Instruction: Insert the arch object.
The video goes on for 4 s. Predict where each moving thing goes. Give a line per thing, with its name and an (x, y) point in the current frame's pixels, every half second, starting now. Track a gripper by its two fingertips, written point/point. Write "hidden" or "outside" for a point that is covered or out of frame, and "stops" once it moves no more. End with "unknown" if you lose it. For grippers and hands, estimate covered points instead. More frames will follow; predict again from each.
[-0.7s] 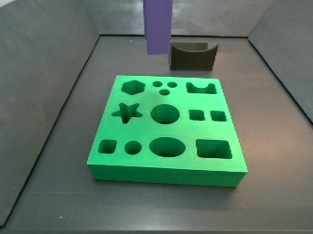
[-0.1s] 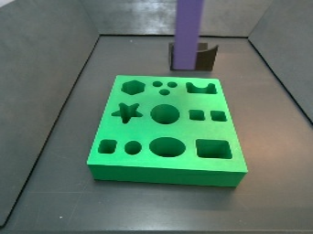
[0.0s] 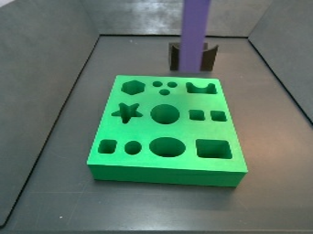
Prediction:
purple arch block: (194, 29) (206, 42) (210, 48) (211, 52) (212, 54) (212, 52) (213, 53) (210, 51) (207, 61)
gripper: outside (222, 23)/(198, 20) (217, 41)/(198, 35) (212, 42)/(199, 35) (204, 43)/(197, 33) (200, 42)/(199, 31) (200, 40)/(201, 30) (199, 37)/(199, 29) (196, 46)/(196, 38)

